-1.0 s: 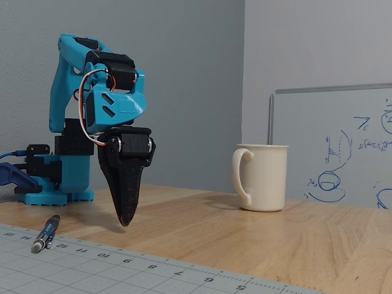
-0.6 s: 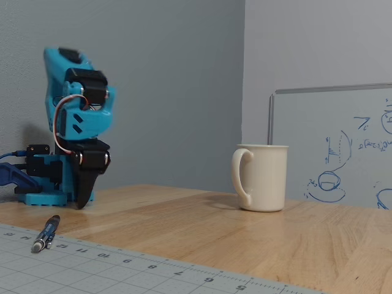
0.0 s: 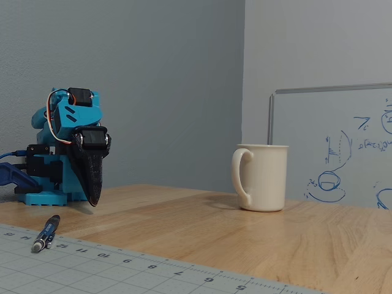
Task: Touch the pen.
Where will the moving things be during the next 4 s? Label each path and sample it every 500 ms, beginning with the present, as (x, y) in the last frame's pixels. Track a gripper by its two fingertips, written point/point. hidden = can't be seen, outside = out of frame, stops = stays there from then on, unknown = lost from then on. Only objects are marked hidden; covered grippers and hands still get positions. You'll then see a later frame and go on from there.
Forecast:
black robot gripper: (94, 206)/(92, 205) (99, 184)/(97, 183) (87, 182)/(85, 181) (75, 202)/(74, 200) (59, 212)/(59, 210) (53, 220)/(54, 218) stops

